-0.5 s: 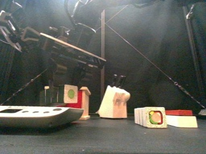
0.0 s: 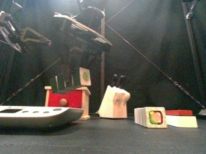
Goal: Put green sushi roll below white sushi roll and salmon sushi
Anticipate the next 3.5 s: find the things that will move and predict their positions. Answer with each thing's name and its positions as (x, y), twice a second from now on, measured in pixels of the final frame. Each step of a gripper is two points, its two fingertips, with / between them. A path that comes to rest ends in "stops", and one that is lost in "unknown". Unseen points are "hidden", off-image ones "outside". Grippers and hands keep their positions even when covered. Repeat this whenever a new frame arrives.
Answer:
green sushi roll: (70, 80) (111, 84) (152, 89) (179, 97) (184, 111) (188, 117) (189, 119) (191, 120)
right gripper: (67, 82)/(80, 79) (115, 86)/(117, 84) (163, 90)/(155, 88) (194, 98)/(179, 96) (201, 114)/(186, 109) (205, 121)/(189, 115) (203, 120)/(185, 114) (197, 119)/(179, 113)

